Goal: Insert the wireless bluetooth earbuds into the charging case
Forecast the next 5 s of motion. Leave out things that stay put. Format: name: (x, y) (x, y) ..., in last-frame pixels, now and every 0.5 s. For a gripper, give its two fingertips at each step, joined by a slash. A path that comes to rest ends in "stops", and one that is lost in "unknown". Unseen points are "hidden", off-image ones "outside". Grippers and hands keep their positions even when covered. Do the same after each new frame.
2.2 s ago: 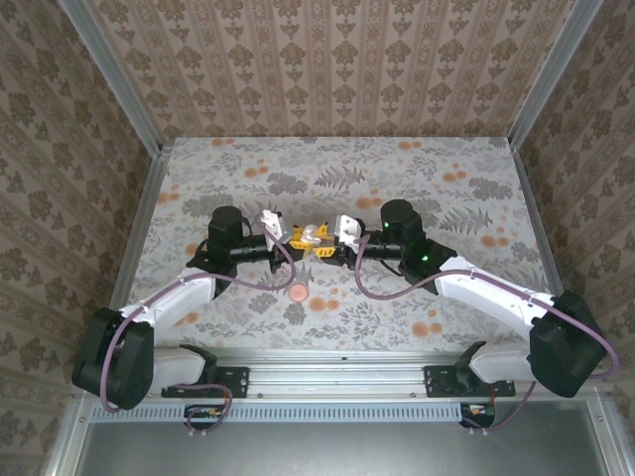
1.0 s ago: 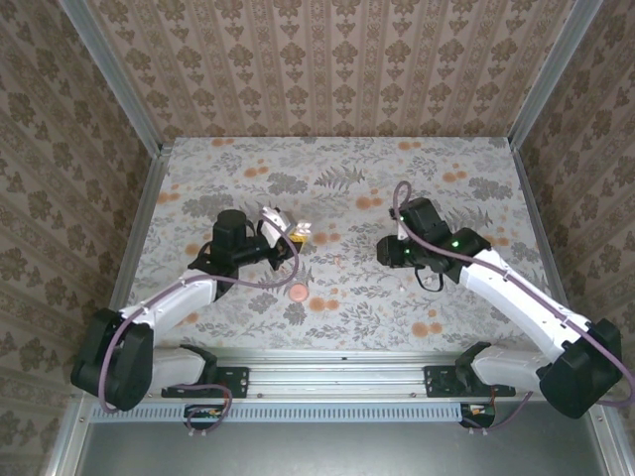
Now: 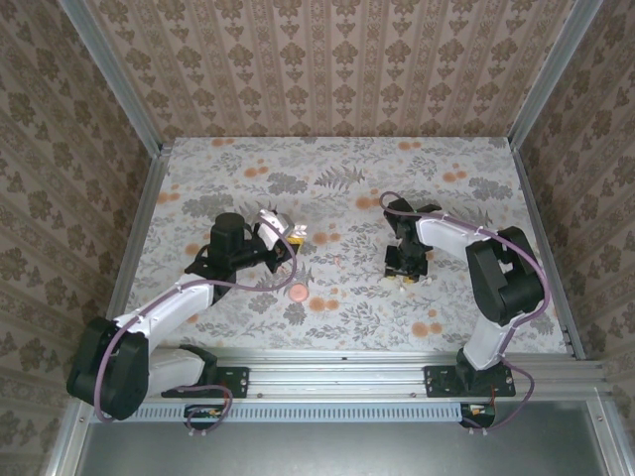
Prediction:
white charging case: (299, 231) (300, 234) (301, 235) (302, 236) (302, 236) (302, 236) (302, 236) (302, 236) (306, 239) (313, 240) (316, 237)
robot's left gripper: (298, 235)/(301, 240) (300, 237)/(303, 242) (301, 238)/(304, 243) (301, 239)/(304, 243) (301, 239)/(304, 244) (301, 240)/(304, 245) (301, 240)/(304, 245) (301, 240)/(304, 245) (304, 244)/(307, 248) (313, 245)/(316, 249) (316, 241)/(318, 246)
robot's right gripper: (392, 278)/(404, 280) (385, 283)/(395, 284) (387, 278)/(397, 280) (402, 281)/(412, 286) (398, 284)/(407, 289) (400, 288)/(406, 291) (398, 288)/(406, 293) (398, 289)/(403, 292) (388, 266)/(393, 269) (351, 233)/(356, 233) (327, 237)/(330, 235)

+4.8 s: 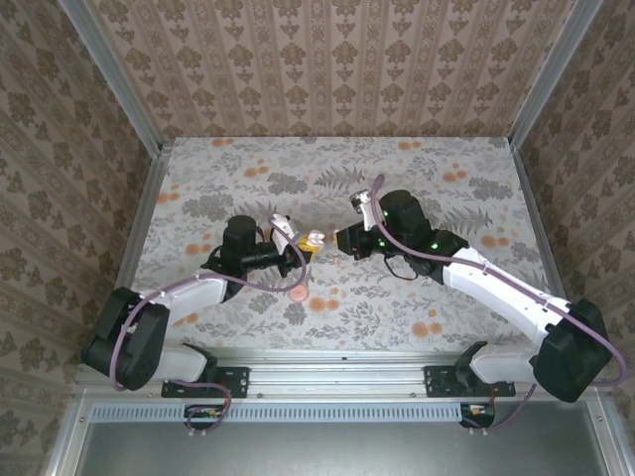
white charging case: (316, 239) (316, 235) (316, 232) stops
robot's left gripper: (315, 244)/(317, 249) (316, 240)/(318, 245) (316, 237)/(318, 242) (316, 236)/(319, 241) (316, 234)/(319, 239) (317, 231)/(319, 236) stops
robot's right gripper: (335, 237)/(339, 235) (318, 237)/(322, 234) (315, 236)/(319, 234) (318, 225)/(322, 223) (318, 226)/(321, 224) (317, 228)/(320, 225) (315, 228)/(318, 225) (316, 227)/(319, 224) (316, 232)/(319, 227) (315, 235)/(319, 227) (330, 227)/(337, 218)

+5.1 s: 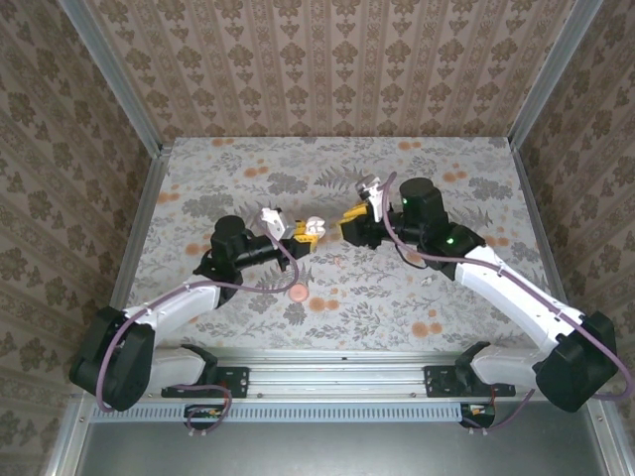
white charging case: (315, 227) (307, 234) (301, 236) (301, 238) stops
white earbud: (316, 230) (309, 237) (303, 238) (303, 241) stops
robot's left gripper: (315, 231)/(317, 236) (306, 238)/(309, 243) (299, 239)/(303, 244) (300, 242)/(304, 246) (300, 240)/(303, 244) (299, 240)/(303, 245) (299, 240)/(303, 245) (301, 242)/(305, 246) (301, 241)/(305, 245) (301, 241)/(305, 245) (298, 246)/(301, 249)
robot's right gripper: (337, 224)/(345, 217) (358, 237)/(369, 234) (384, 251)/(396, 252) (413, 256)/(427, 259) (421, 268)/(436, 271) (420, 278)/(434, 284) (419, 278)/(432, 284) (423, 280)/(434, 285) (427, 281)/(433, 284) (425, 264)/(430, 266) (396, 252)/(401, 253)

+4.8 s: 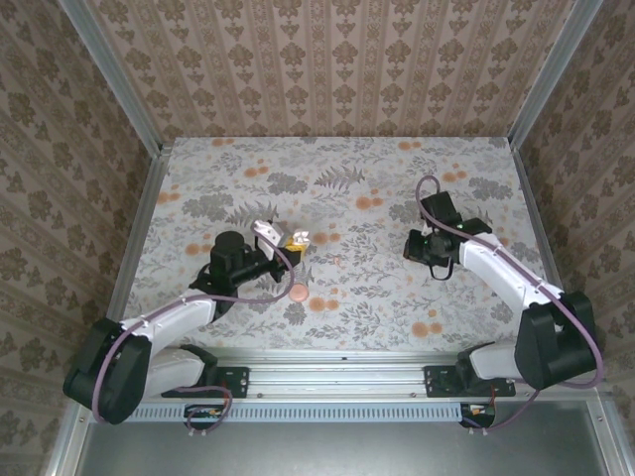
robot's right gripper: (409, 254)/(414, 255) (373, 241)/(378, 241) (342, 233)/(346, 233) (314, 238)/(318, 236) (305, 231)/(308, 230) (301, 231)/(305, 229) (298, 232)/(302, 231) (296, 235)/(301, 232) (295, 234)/(303, 231) (328, 219)/(339, 211) (338, 242)/(348, 218)

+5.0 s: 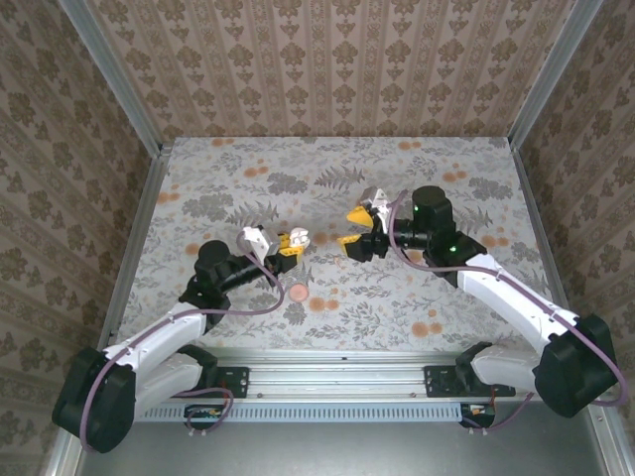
white charging case: (299, 238) (303, 239) (304, 241) (303, 245) (303, 249) (302, 248) (310, 249) (363, 243) (391, 244) (402, 248) (407, 249)
robot's left gripper: (299, 242)/(302, 247) (302, 244)/(305, 249) (303, 244)/(305, 250) (303, 248)/(306, 254) (303, 248)/(305, 254) (303, 248)/(306, 254) (297, 238)/(307, 259) (282, 235)/(299, 254) (276, 239)/(295, 256) stops
robot's right gripper: (338, 240)/(348, 218) (331, 251)/(333, 223) (314, 262)/(310, 235) (314, 260)/(309, 242) (316, 253)/(311, 236) (310, 250)/(307, 243) (314, 249)/(312, 245) (366, 238)/(367, 236) (399, 239)/(400, 238) (405, 246)/(407, 245) (408, 244)/(413, 241)

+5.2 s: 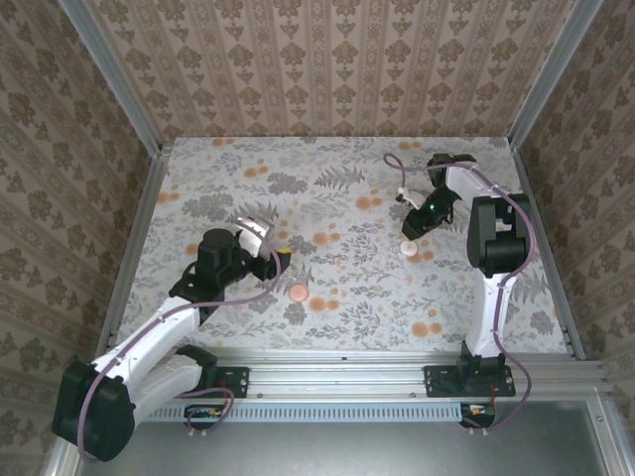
pink round charging case: (299, 293) (299, 293) (299, 293) (299, 293) (299, 293) (298, 293) (300, 288) (305, 281) (288, 243) (276, 234) (265, 245)
robot's left gripper: (267, 235)/(289, 249) (238, 227)/(262, 229) (216, 258)/(238, 248) (212, 266)/(234, 255) (209, 265)/(231, 255) (209, 265)/(231, 255) (208, 265)/(229, 255) (225, 261)/(241, 256) (247, 247)/(262, 255) (263, 247)/(278, 262) (257, 239)/(274, 253)
robot's right gripper: (407, 240)/(414, 235) (381, 223)/(396, 217) (310, 268)/(331, 263) (300, 292)/(323, 293) (289, 295)/(312, 296) (287, 293)/(309, 293) (294, 294)/(310, 292) (298, 277)/(313, 280) (281, 237)/(292, 242) (271, 230)/(280, 234) (260, 242)/(268, 245)

